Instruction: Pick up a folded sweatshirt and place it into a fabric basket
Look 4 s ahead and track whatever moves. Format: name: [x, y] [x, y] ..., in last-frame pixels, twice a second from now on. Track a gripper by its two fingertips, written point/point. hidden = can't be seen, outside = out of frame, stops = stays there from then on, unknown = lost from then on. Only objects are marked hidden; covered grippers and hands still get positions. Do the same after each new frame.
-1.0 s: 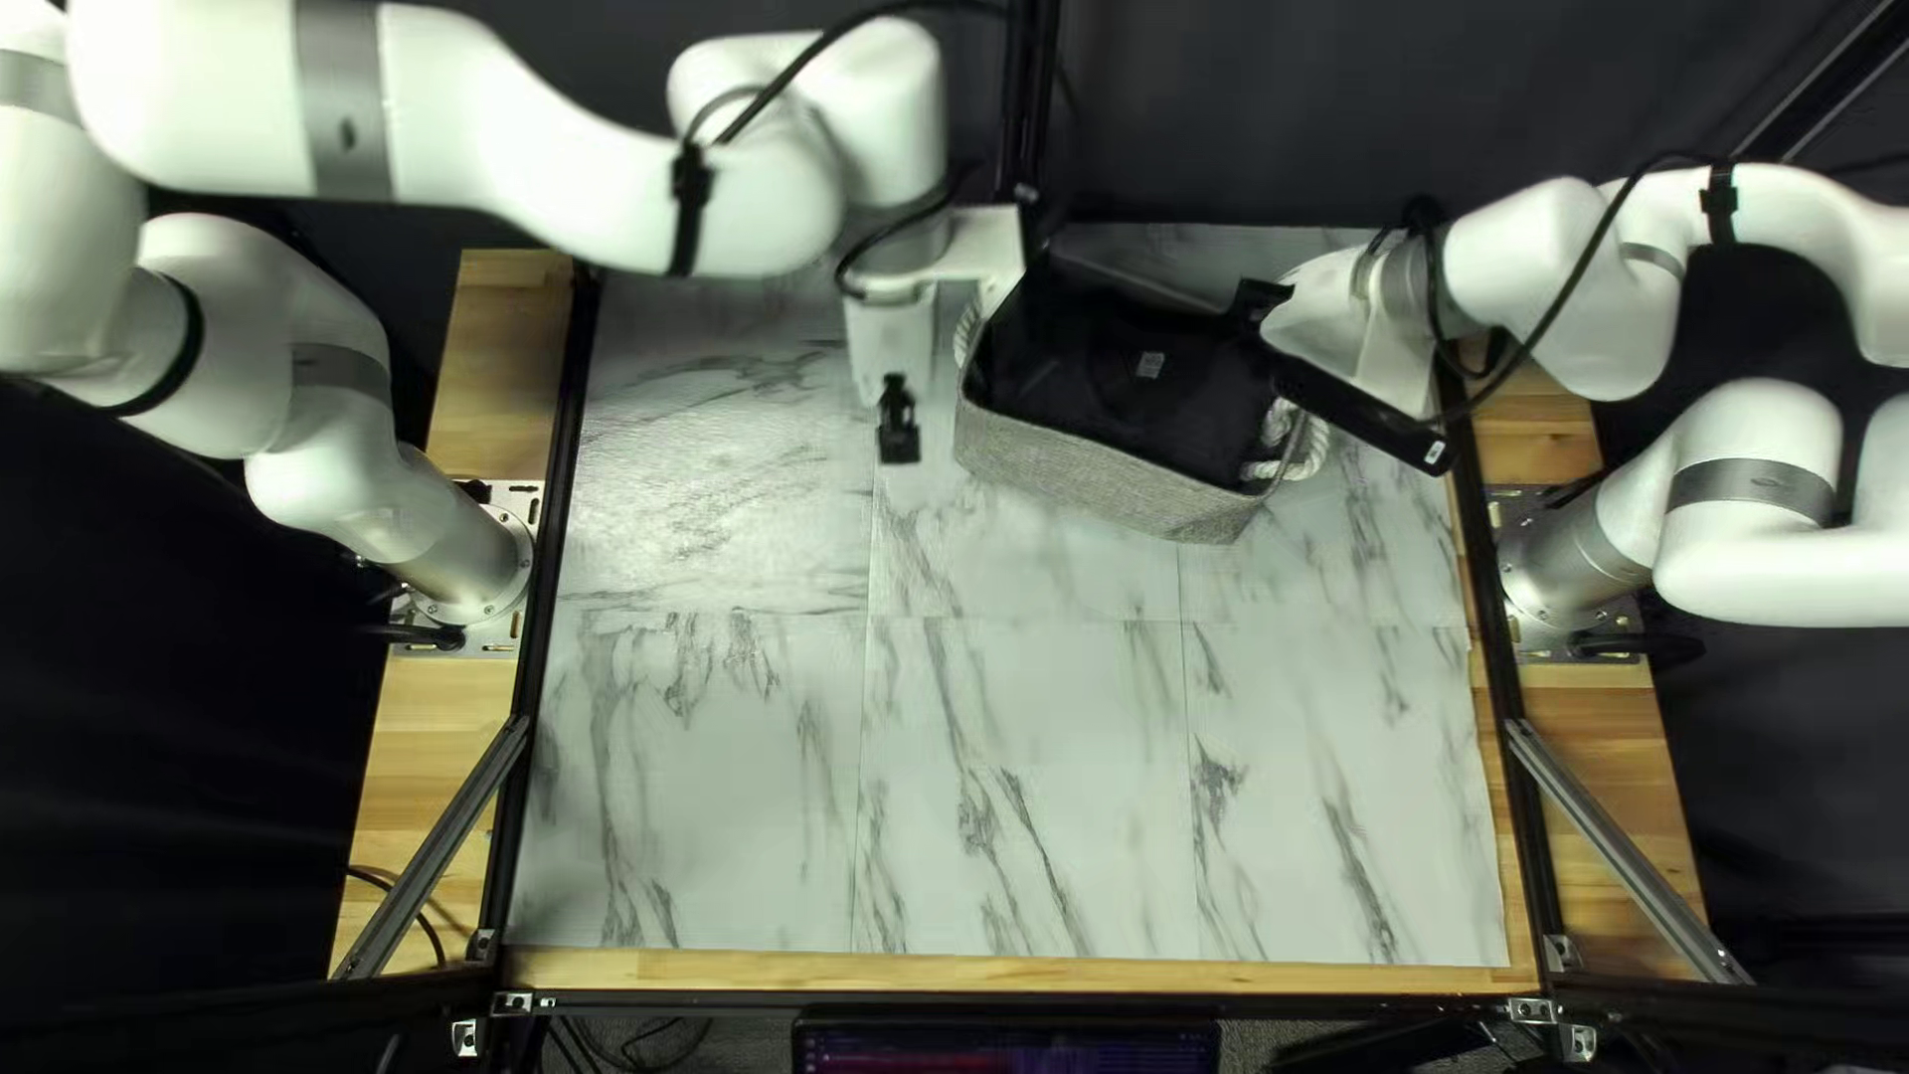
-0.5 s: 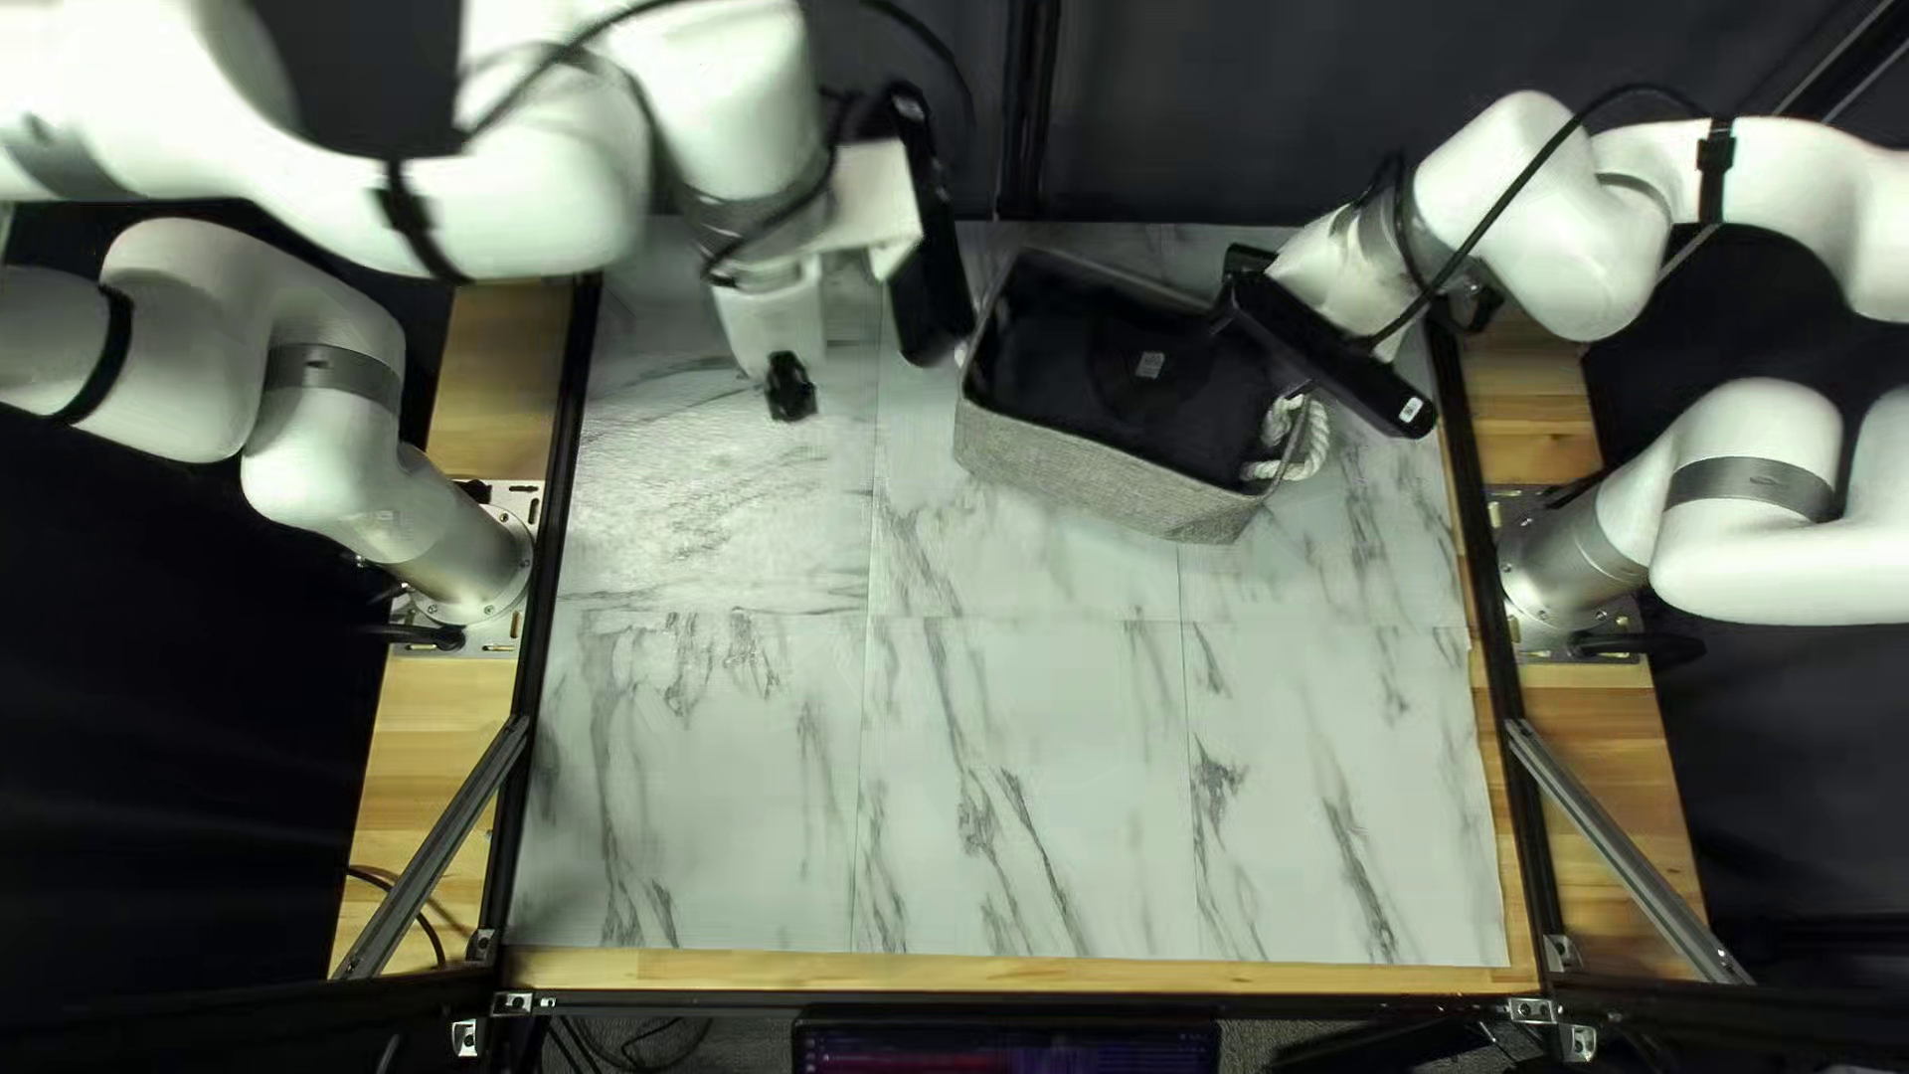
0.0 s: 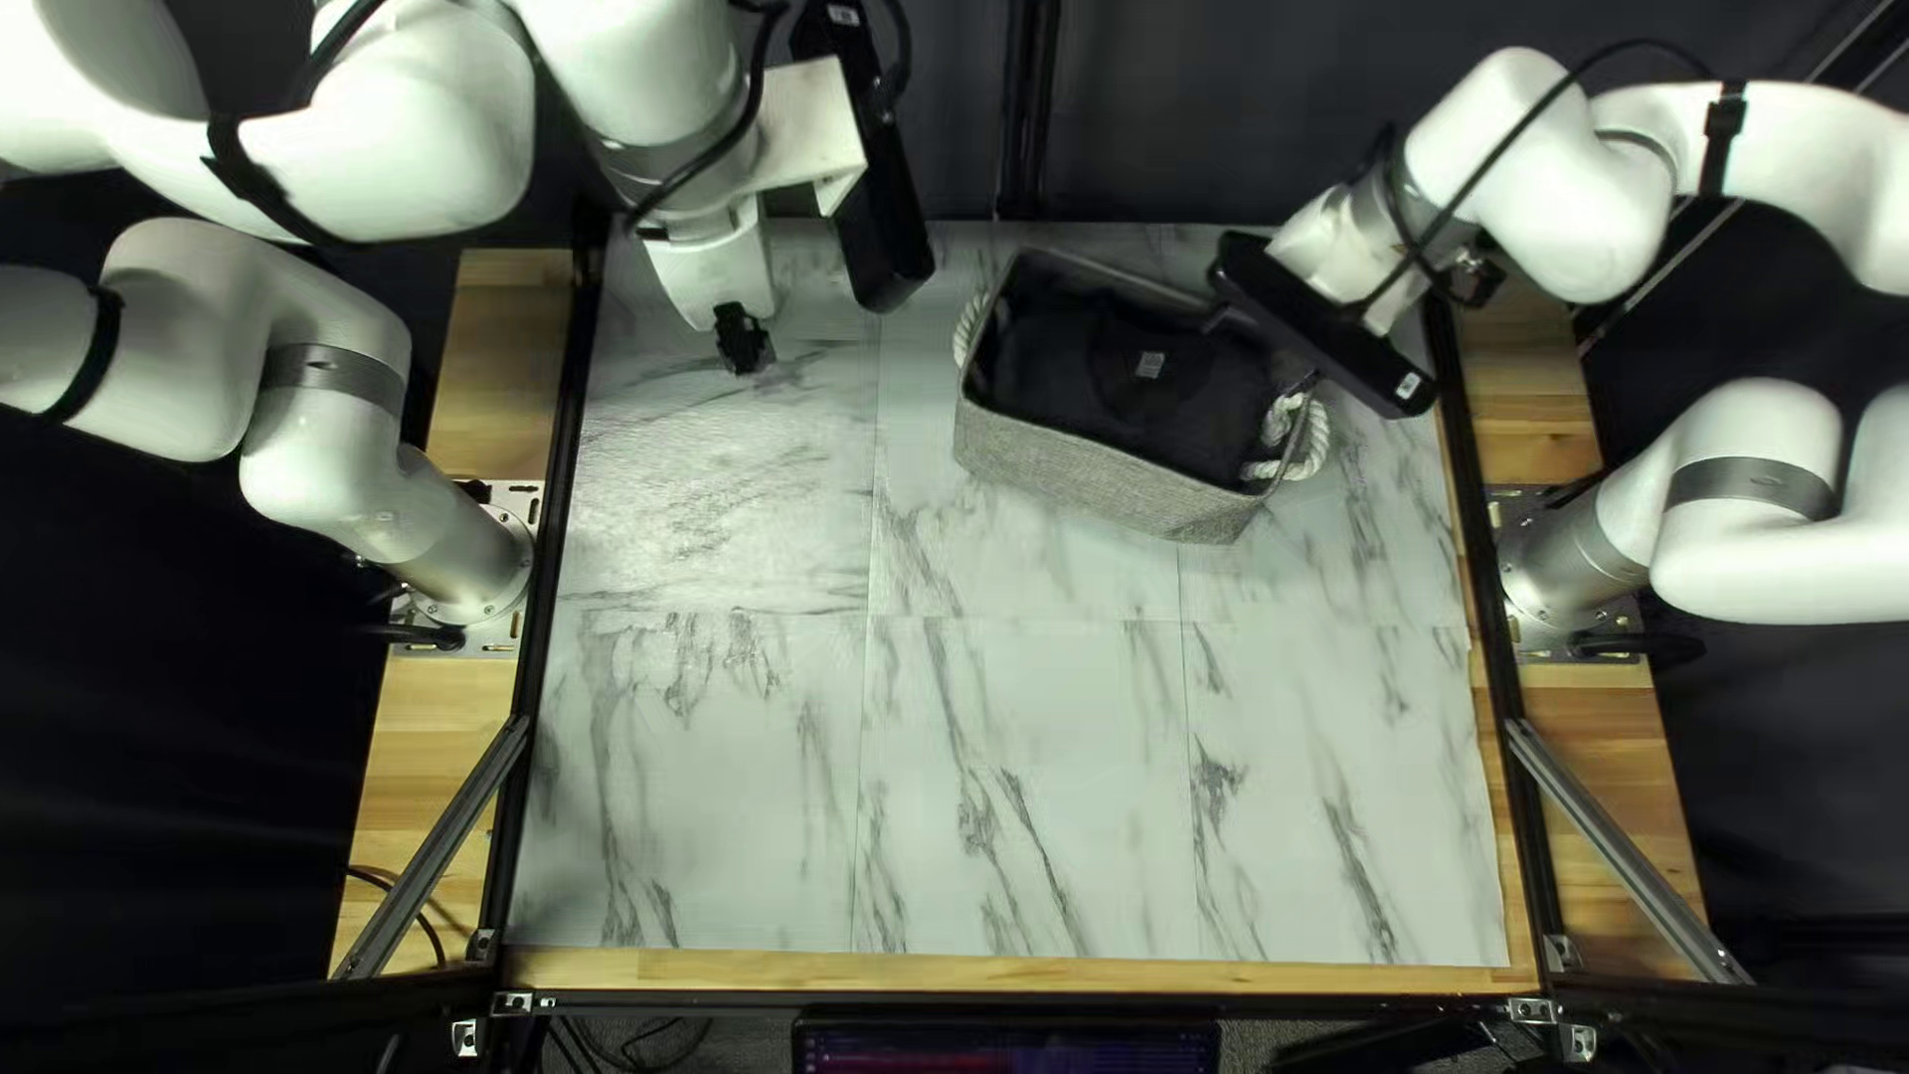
right gripper: [1205, 313]/[1303, 385] [1135, 335]/[1236, 382] [1165, 354]/[1260, 394] [1166, 359]/[1259, 395] [1097, 339]/[1199, 374] [1064, 342]/[1168, 375] [1080, 327]/[1185, 371] [1215, 250]/[1298, 328] [1353, 176]/[1426, 279]

